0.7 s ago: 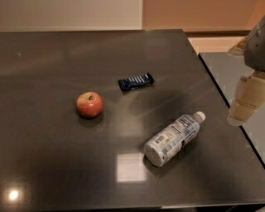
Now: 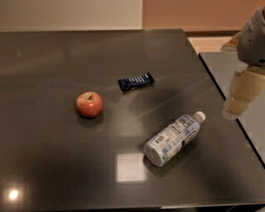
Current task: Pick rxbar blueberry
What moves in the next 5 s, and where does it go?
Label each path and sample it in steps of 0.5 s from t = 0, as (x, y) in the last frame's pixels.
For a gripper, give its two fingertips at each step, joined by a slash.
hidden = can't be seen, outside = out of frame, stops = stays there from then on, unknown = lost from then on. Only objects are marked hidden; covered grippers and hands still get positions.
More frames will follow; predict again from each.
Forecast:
robot gripper: (229, 116)/(223, 49) (208, 106)/(199, 46) (187, 96)/(176, 43) (168, 86)/(157, 40) (159, 83)/(151, 43) (154, 87)/(148, 50) (151, 90)/(144, 55) (149, 93)/(141, 58) (148, 94)/(139, 60) (147, 95)/(137, 64) (145, 92)/(138, 72)

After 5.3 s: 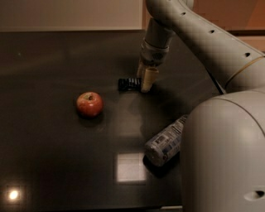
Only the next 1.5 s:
dark blue snack bar: (135, 84) (139, 80) (145, 71) (150, 63)
robot gripper: (145, 90)/(139, 77) (149, 84)/(143, 73) (155, 75)/(149, 64) (160, 68)/(154, 56)

